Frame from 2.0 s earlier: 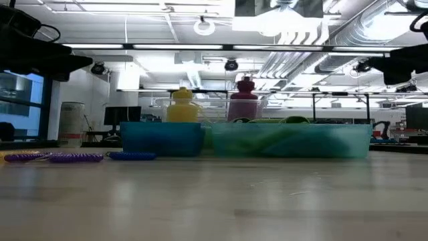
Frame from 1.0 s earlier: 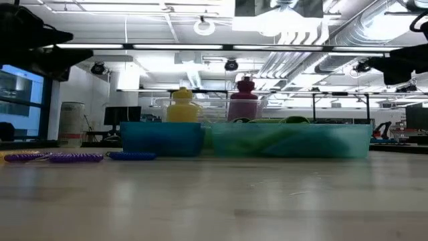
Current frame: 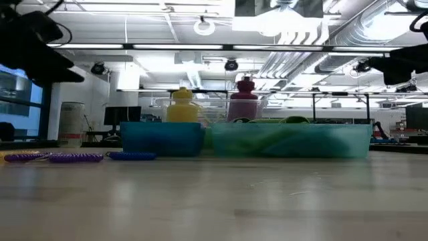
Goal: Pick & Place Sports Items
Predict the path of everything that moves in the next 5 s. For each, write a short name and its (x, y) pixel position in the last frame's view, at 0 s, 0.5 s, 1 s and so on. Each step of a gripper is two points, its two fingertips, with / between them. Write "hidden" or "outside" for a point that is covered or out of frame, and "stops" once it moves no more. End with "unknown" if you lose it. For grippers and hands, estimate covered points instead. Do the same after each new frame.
yellow coil wristband: (15, 155) (15, 155) (15, 155) (14, 155) (14, 154) (25, 148) (81, 121) (145, 105) (165, 121) hidden hidden
left gripper: (73, 64)/(84, 80) (56, 100)/(62, 101) (19, 136)/(26, 132) (4, 153)/(14, 147) (8, 154)/(18, 151) (20, 147)/(29, 145) (78, 120)/(84, 119) (143, 107)/(146, 106) (166, 113)/(169, 112) (154, 102)/(158, 100) (102, 102)/(106, 100)

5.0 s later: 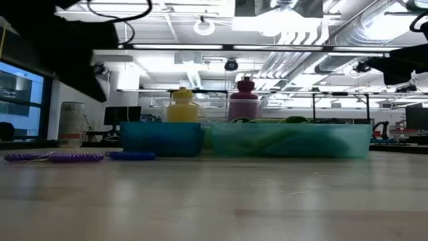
purple coil wristband: (28, 157) (28, 157) (28, 157) (27, 156) (57, 142) (87, 128) (121, 115) (152, 109) hidden hidden hidden
left gripper: (102, 102)/(106, 100) (68, 121)/(73, 120) (47, 140)/(54, 138) (48, 157)/(56, 155) (74, 142)/(81, 140) (101, 127)/(106, 125) (131, 113)/(135, 111) (161, 108)/(164, 107) (159, 110)/(163, 108) (139, 109)/(145, 106) (103, 115)/(109, 111)

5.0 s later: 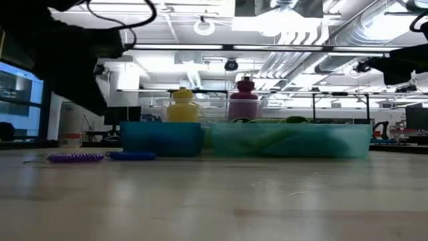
purple coil wristband: (76, 158) (76, 158) (74, 159) (86, 148) (100, 135) (116, 122) (155, 104) (156, 110) hidden hidden hidden
left gripper: (101, 115)/(107, 112) (73, 136)/(80, 134) (68, 155)/(75, 152) (82, 146)/(89, 144) (99, 133)/(105, 131) (118, 120)/(123, 118) (154, 104)/(158, 102) (157, 110)/(161, 108) (148, 108)/(154, 106) (140, 107)/(147, 103) (123, 116)/(131, 111)

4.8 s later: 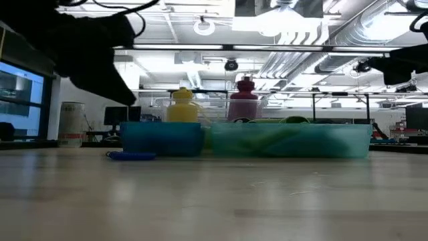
blue coil wristband: (132, 156) (132, 156) (132, 156) (136, 156) (147, 147) (166, 115) (179, 90) hidden hidden hidden hidden
left gripper: (130, 105)/(136, 100) (115, 128)/(125, 123) (123, 147)/(132, 139) (133, 155)/(139, 151) (146, 149)/(151, 146) (165, 115)/(169, 113) (179, 90)/(183, 88) (178, 101)/(182, 99) (191, 82)/(196, 79) (196, 54)/(200, 55) (189, 30)/(191, 39)

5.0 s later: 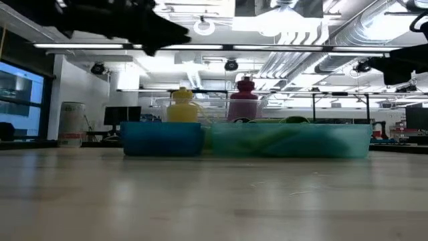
left gripper: (189, 30)/(191, 39) (154, 35)/(156, 42) (132, 37)/(136, 45) (110, 39)/(115, 47) (101, 45)/(107, 54) (87, 44)/(97, 53) (80, 46)/(91, 55) (80, 53)/(89, 61) (79, 59)/(87, 67) stops

